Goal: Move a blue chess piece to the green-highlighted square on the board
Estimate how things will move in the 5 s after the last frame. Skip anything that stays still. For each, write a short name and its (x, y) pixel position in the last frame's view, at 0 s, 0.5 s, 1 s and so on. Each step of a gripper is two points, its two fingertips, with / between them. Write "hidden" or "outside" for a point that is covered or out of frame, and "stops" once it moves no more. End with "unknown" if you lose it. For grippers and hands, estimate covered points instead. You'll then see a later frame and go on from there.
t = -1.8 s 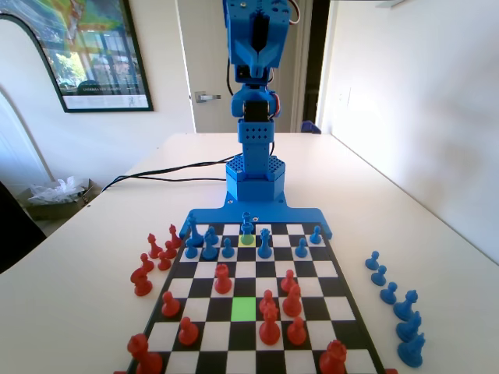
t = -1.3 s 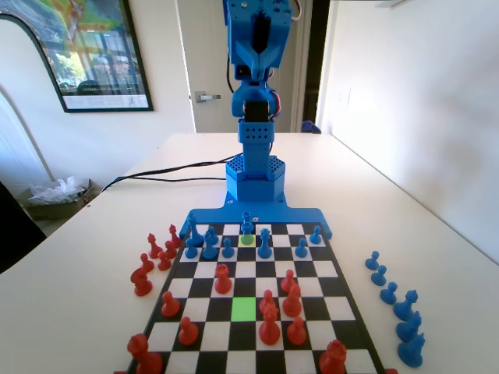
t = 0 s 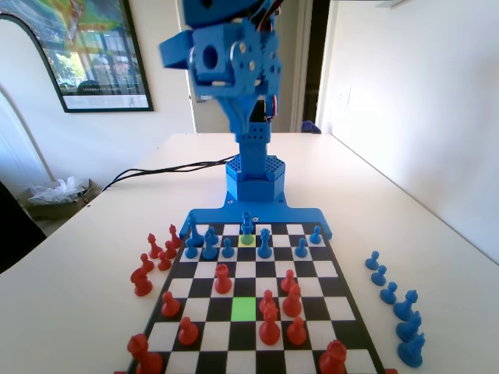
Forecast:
gripper: (246, 162)/(246, 162) (259, 195)/(259, 195) (245, 216)/(243, 218) (250, 222)/(247, 227) (253, 229)/(250, 235) (255, 233)/(252, 239) (253, 235)/(251, 241) (251, 237)/(248, 243) (251, 238)/(249, 244) (251, 243)/(248, 249) (250, 245)/(248, 249)

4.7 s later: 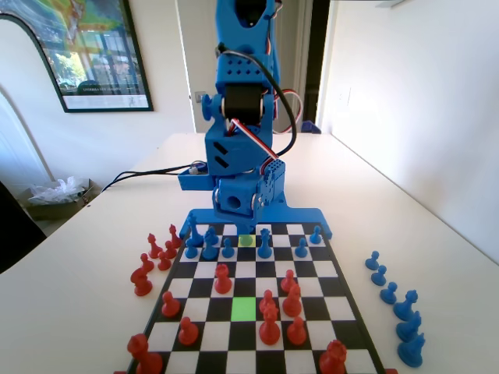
blue chess piece: (246, 235) (247, 232) (247, 225) (248, 221) (249, 233) (251, 264) (249, 270) (245, 278) stops
gripper: (250, 245)/(247, 250) (250, 247)/(249, 250) (251, 232)/(250, 235) (254, 223)/(252, 226) (254, 245)/(252, 249) (259, 276)/(256, 280) (252, 286)/(249, 290) (251, 290)/(249, 294) (251, 292)/(249, 296) (251, 300)/(248, 305) (249, 295)/(246, 300)

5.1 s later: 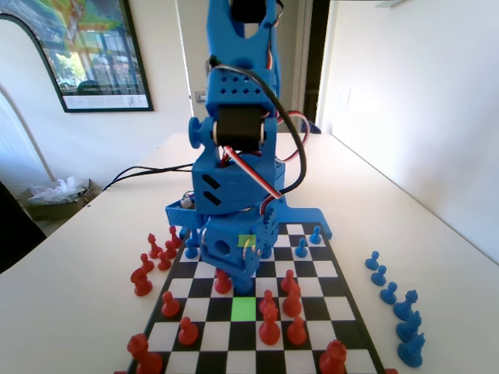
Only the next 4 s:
gripper: (250, 292)/(246, 297) (251, 282)/(247, 289) (251, 276)/(246, 283) (263, 243)/(263, 243) (270, 135)/(270, 135) (270, 74)/(270, 74) (268, 113)/(268, 113) (268, 98)/(268, 98) (265, 98)/(265, 98)

